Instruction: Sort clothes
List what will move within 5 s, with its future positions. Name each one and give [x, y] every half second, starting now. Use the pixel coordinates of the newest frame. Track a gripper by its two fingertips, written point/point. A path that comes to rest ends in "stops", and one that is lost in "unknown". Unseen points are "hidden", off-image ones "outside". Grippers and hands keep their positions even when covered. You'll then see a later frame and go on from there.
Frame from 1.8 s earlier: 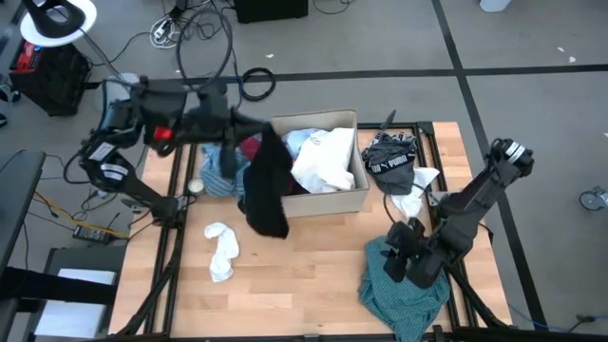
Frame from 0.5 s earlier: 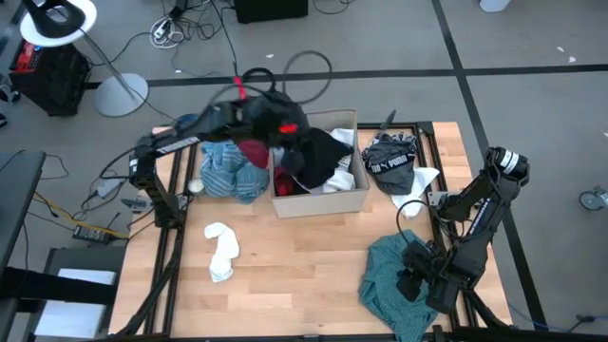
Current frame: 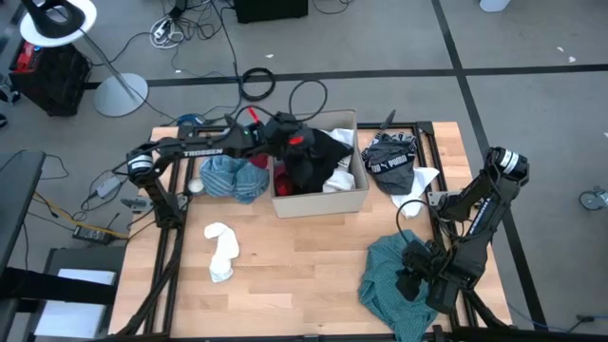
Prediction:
teal checked garment: [400, 284] [399, 284] [399, 284] [395, 277] [390, 271] [370, 247] [325, 181] [317, 107] [306, 153] stops
robot's left gripper: [322, 159]/[322, 159] [322, 150]/[323, 156] [276, 155]/[277, 163] [244, 178]/[244, 185] [243, 186]/[243, 193] [245, 191]/[244, 198] stops
robot's right gripper: [398, 273]/[404, 264] [398, 272]/[404, 263] [400, 277]/[406, 267] [392, 271]/[398, 263] [380, 252]/[381, 252] [369, 218]/[369, 217] [340, 124]/[341, 124] [324, 73]/[324, 72] [302, 121]/[302, 120] [287, 154]/[291, 149] [287, 169]/[295, 158]

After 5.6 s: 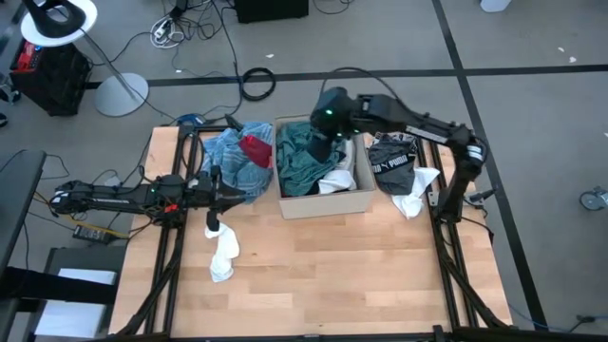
robot's left gripper: [246, 193]/[246, 200] [246, 195]/[246, 201] [241, 189]/[242, 195] [238, 173]/[241, 178] [248, 156]/[251, 161] [260, 157]/[262, 159] [247, 145]/[247, 145] [255, 141]/[259, 146] [260, 145]/[267, 153] [261, 152]/[261, 152] [247, 142]/[247, 142]
robot's right gripper: [310, 144]/[318, 131] [336, 171]/[344, 155] [357, 206]/[366, 193] [358, 215]/[368, 203] stops

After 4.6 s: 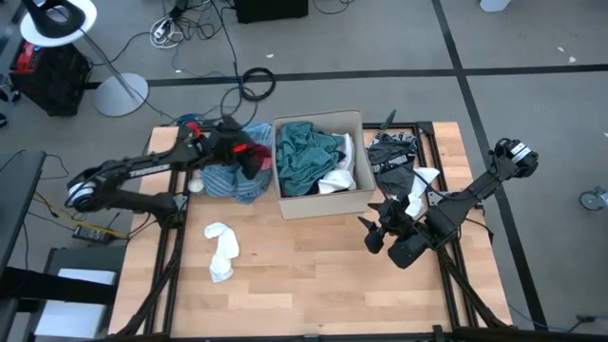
maroon sock with pink toe: [257, 155] [252, 146] [256, 146] [259, 147] [258, 154] [254, 173] [247, 191] stops
robot's left gripper: [256, 151]/[257, 152] [249, 141]/[249, 141] [255, 138]/[256, 140] [255, 139]/[256, 141] [255, 140]/[256, 142] [255, 140]/[256, 143] [251, 158]/[252, 161] [238, 185]/[240, 188] [247, 194]/[247, 194] [246, 182]/[246, 182] [242, 182]/[244, 185]

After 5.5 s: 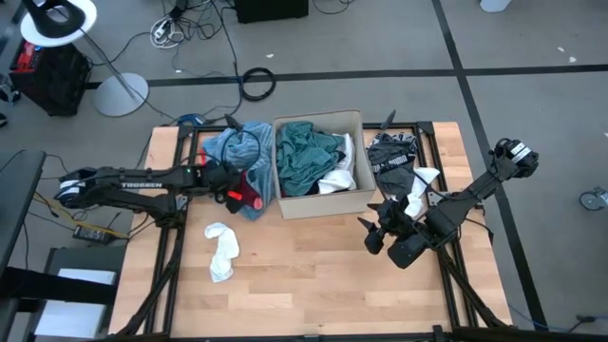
maroon sock with pink toe: [246, 192] [248, 190] [251, 177] [267, 153] [290, 151] [292, 163] stops
white sock: [223, 251] [223, 251] [223, 251] [223, 251] [223, 251] [223, 251] [223, 251] [224, 251] [225, 252] [243, 209] [249, 155]
robot's left gripper: [234, 183]/[238, 189] [237, 186]/[237, 186] [241, 173]/[241, 173] [259, 137]/[259, 137] [286, 138]/[287, 139] [270, 146]/[272, 153] [239, 197]/[241, 203] [219, 225]/[223, 229] [221, 232]/[221, 232] [234, 207]/[234, 207] [238, 136]/[238, 136]

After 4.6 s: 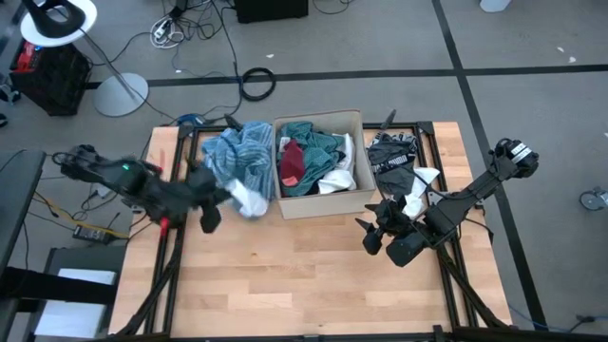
white sock: [247, 199] [249, 144] [296, 147] [308, 159] [307, 167] stops
white sock: [413, 192] [413, 192] [413, 192] [413, 192] [413, 192] [413, 192] [413, 192] [414, 195] [411, 188] [400, 167] [370, 135]
robot's left gripper: [234, 195]/[234, 195] [244, 127]/[244, 127] [285, 117]/[286, 118] [301, 134]/[303, 142] [285, 161]/[287, 170] [275, 187]/[277, 196] [250, 183]/[253, 191] [249, 184]/[251, 192] [250, 183]/[252, 191] [250, 182]/[252, 190] [242, 181]/[246, 188]
robot's right gripper: [356, 219]/[365, 206] [356, 218]/[365, 205] [358, 218]/[366, 205] [376, 210]/[384, 197] [411, 191]/[422, 184] [412, 198]/[425, 194] [405, 200]/[418, 196] [399, 203]/[412, 199] [405, 202]/[406, 201] [405, 164]/[405, 164] [380, 134]/[380, 134]

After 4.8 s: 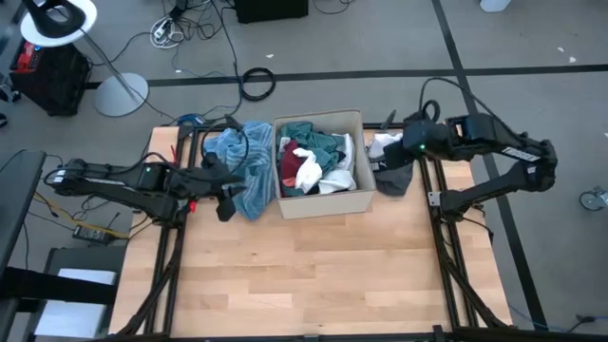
white sock: [386, 145] [346, 138] [324, 157] [327, 166] stops
blue striped garment: [239, 168] [239, 168] [239, 168] [239, 168] [239, 168] [243, 174] [247, 180] [251, 199] [253, 219] stops
robot's left gripper: [244, 179]/[247, 187] [244, 186]/[247, 193] [244, 177]/[248, 183] [245, 159]/[250, 164] [243, 162]/[250, 170] [253, 183]/[253, 184] [257, 200]/[257, 200] [249, 208]/[249, 208] [240, 213]/[240, 213] [234, 202]/[234, 202] [235, 204]/[235, 204]
robot's right gripper: [397, 145]/[397, 145] [345, 137]/[345, 137] [328, 147]/[333, 141] [330, 151]/[340, 138] [339, 157]/[350, 142] [379, 142]/[393, 132] [396, 155]/[411, 149] [386, 169]/[399, 167] [390, 183]/[398, 182] stops

